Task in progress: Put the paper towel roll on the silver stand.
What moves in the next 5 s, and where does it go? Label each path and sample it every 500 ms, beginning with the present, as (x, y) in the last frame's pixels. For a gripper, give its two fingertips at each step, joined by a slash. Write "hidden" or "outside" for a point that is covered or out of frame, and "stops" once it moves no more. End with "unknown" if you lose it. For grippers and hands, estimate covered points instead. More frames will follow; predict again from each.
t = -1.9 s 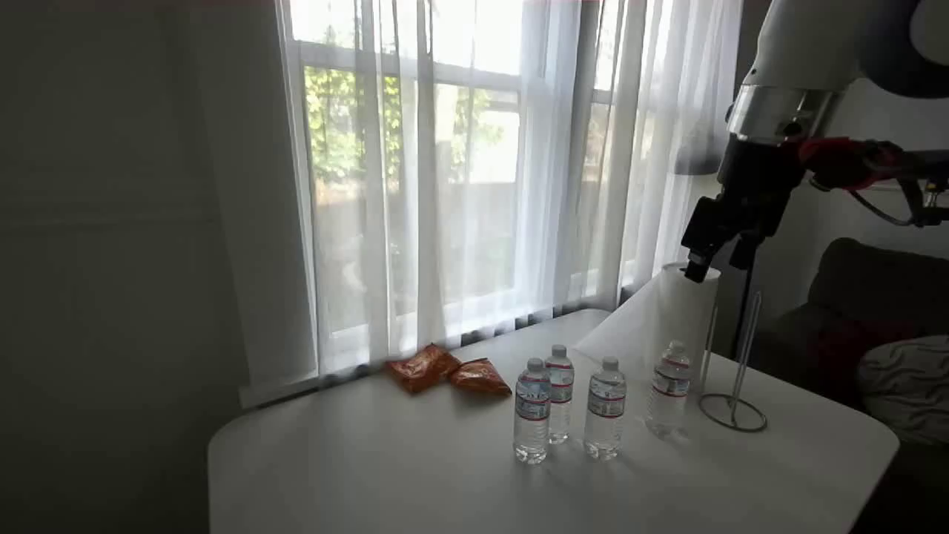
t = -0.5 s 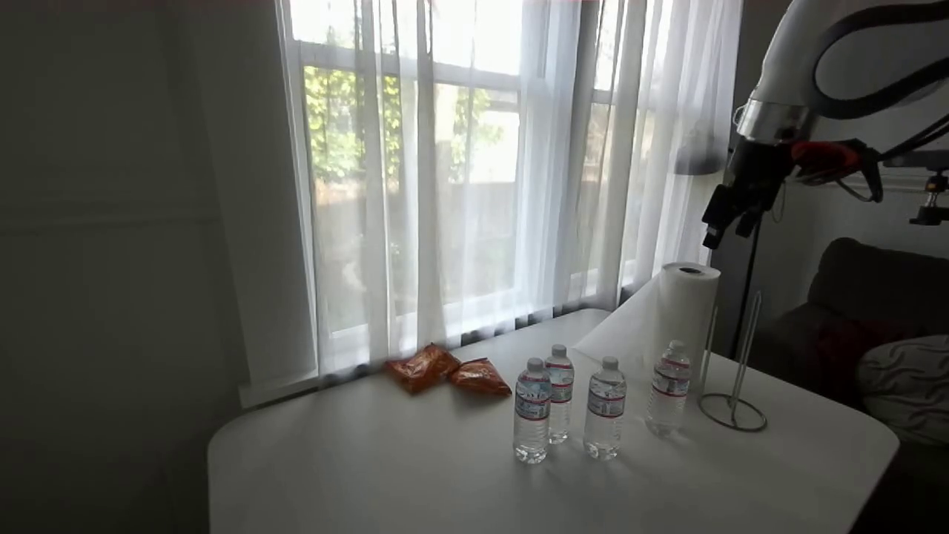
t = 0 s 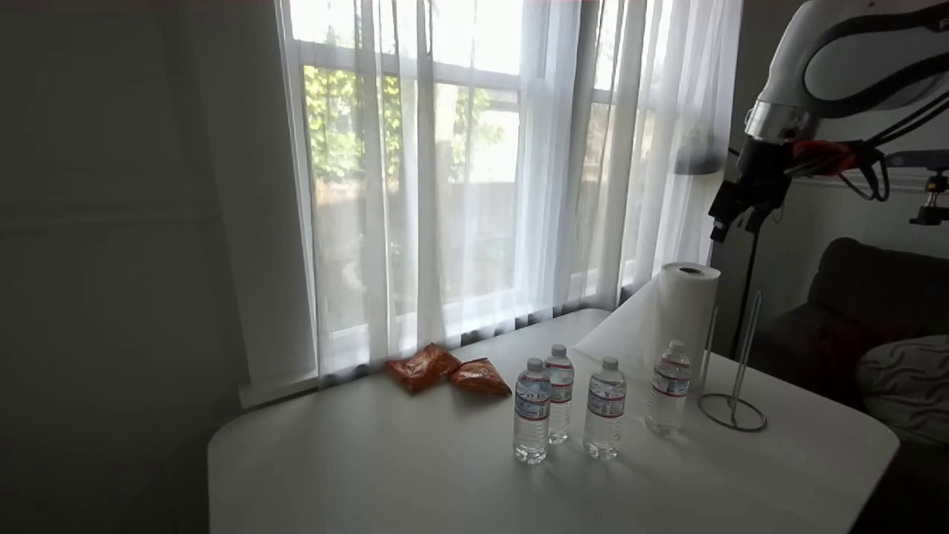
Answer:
gripper: (750, 231)/(718, 240) (761, 246)/(726, 254) (763, 255)/(727, 260) (754, 257)/(717, 261) (740, 262)/(703, 266) (733, 265)/(695, 267) (732, 272)/(702, 273) (731, 271)/(700, 271) (730, 271)/(692, 268) (722, 280)/(695, 278) (712, 272)/(704, 272)

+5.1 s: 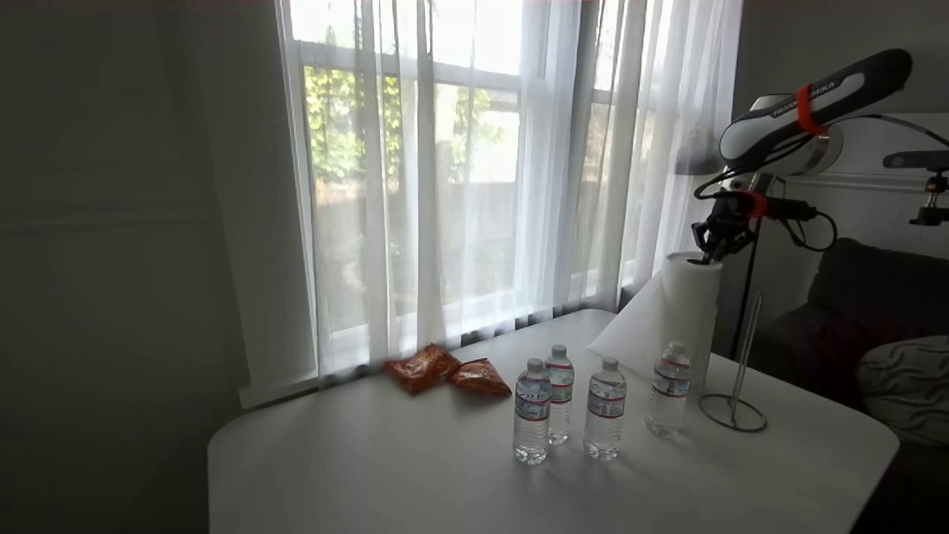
white paper towel roll: (684, 319) (699, 279) (735, 231) (762, 208) (790, 206) (811, 202) (828, 197) (838, 196) (833, 198) (821, 204) (806, 212)
gripper: (713, 268)/(706, 268) (731, 228)/(725, 227) (773, 175)/(767, 174) (800, 143)/(795, 143) (824, 137)/(818, 136) (856, 135)/(850, 134) (870, 127)/(865, 126) (877, 127)/(872, 126) (876, 126)/(872, 125) (842, 140)/(837, 139) (820, 155)/(815, 155)

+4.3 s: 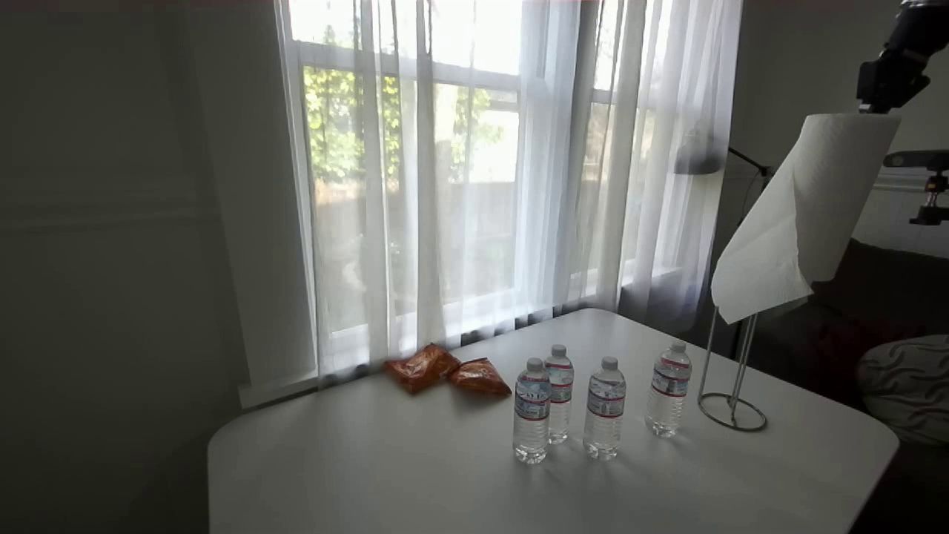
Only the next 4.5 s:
white paper towel roll: (827, 200) (813, 208) (799, 216) (788, 222) (790, 221) (785, 222) (778, 229) (773, 259) (768, 303) (764, 347)
gripper: (867, 131)/(862, 130) (822, 149)/(817, 148) (821, 156)/(816, 155) (827, 149)/(822, 149) (833, 144)/(828, 143) (822, 153)/(817, 152) (814, 160)/(809, 159) (811, 169)/(806, 168) (809, 178)/(797, 176) (818, 172)/(788, 168)

